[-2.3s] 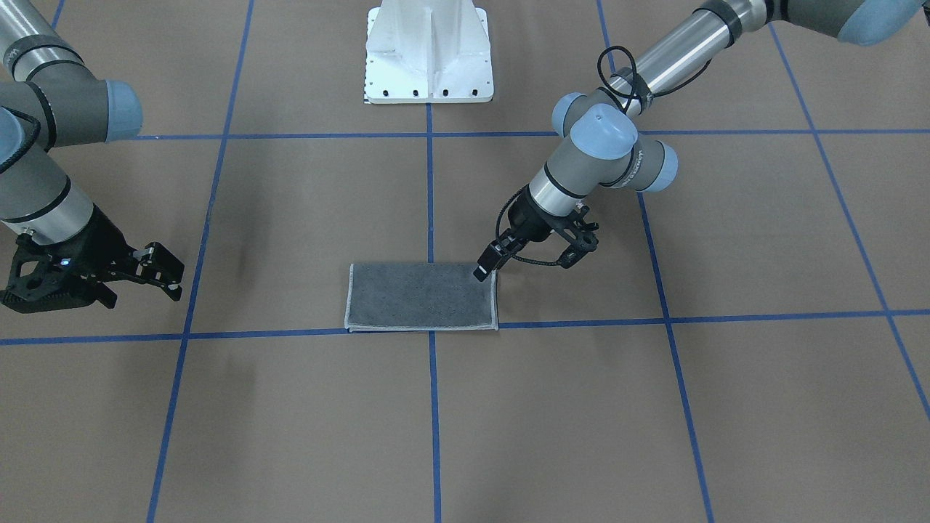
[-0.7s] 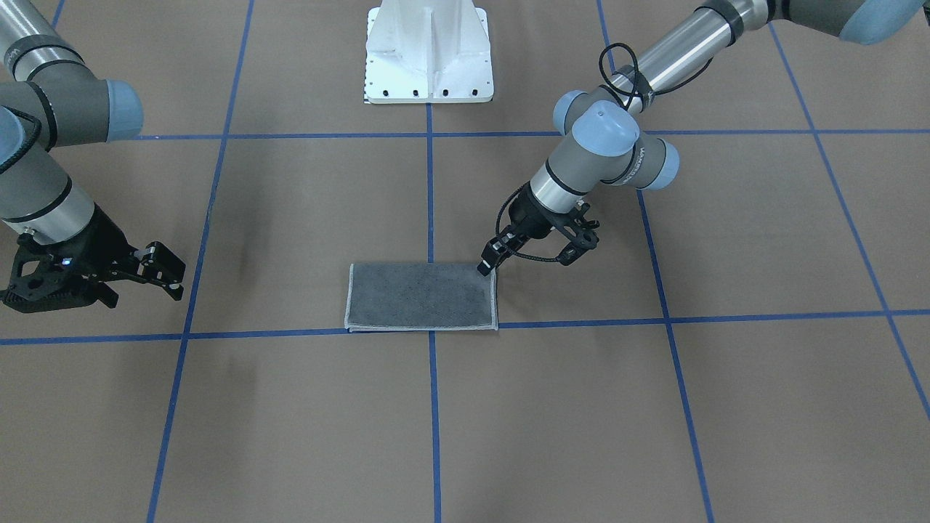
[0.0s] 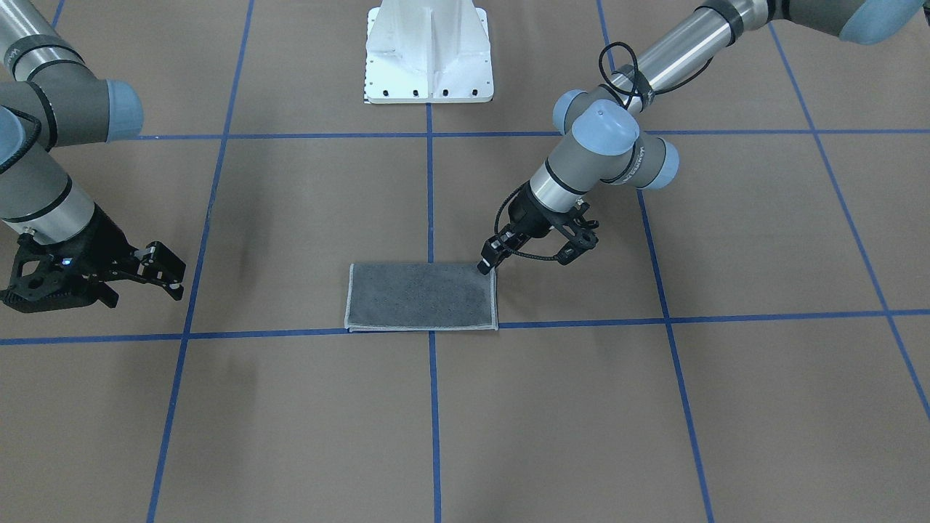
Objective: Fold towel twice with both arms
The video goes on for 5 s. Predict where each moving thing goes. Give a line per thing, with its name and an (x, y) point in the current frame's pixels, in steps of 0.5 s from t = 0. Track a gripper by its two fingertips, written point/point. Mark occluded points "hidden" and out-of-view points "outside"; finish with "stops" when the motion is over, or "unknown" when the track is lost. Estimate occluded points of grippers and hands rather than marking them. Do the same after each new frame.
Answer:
grey towel with pink inside: (421, 296) (421, 296) (421, 296) (420, 296) (419, 296) (418, 296) (411, 296) (401, 297) (389, 298) (381, 300) (375, 304)
robot's left gripper: (486, 269)/(480, 273) (490, 269)/(481, 273) (490, 270)/(485, 272) (484, 267)/(483, 267) (477, 265)/(477, 265) (464, 264)/(463, 264) (436, 262)/(435, 262) (413, 257)/(412, 257) (388, 258)/(387, 258) (361, 267)/(360, 267) (345, 274)/(343, 274)

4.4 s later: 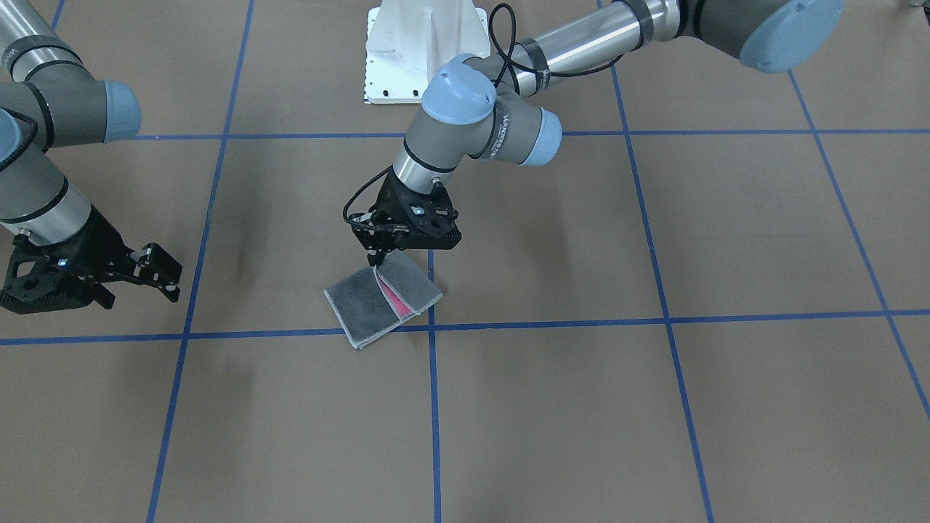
grey towel with pink inside: (382, 299) (377, 303) (372, 307) (370, 309) stops
robot's left gripper: (369, 264)/(367, 264) (346, 273)/(345, 273) (342, 281)/(341, 281) (335, 287)/(333, 287) (333, 291)/(332, 291) (328, 298)/(326, 298) (322, 301)/(321, 301) (322, 301)/(321, 301) (329, 301)/(305, 301) (337, 298)/(278, 298) (360, 275)/(294, 274)

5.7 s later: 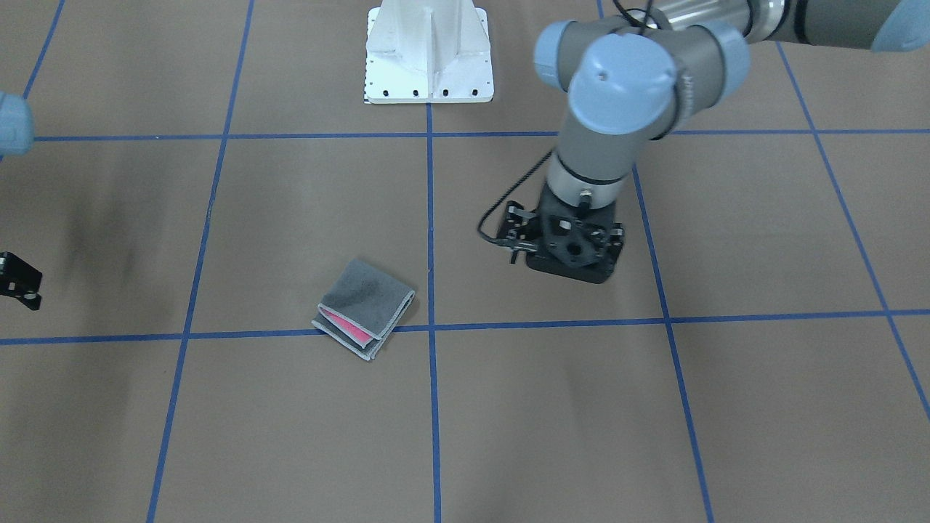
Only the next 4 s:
robot's left gripper: (574, 274)/(511, 260) (773, 286)/(711, 267) outside/(874, 238) outside outside outside outside outside outside
robot's right gripper: (39, 306)/outside outside outside outside outside outside stops

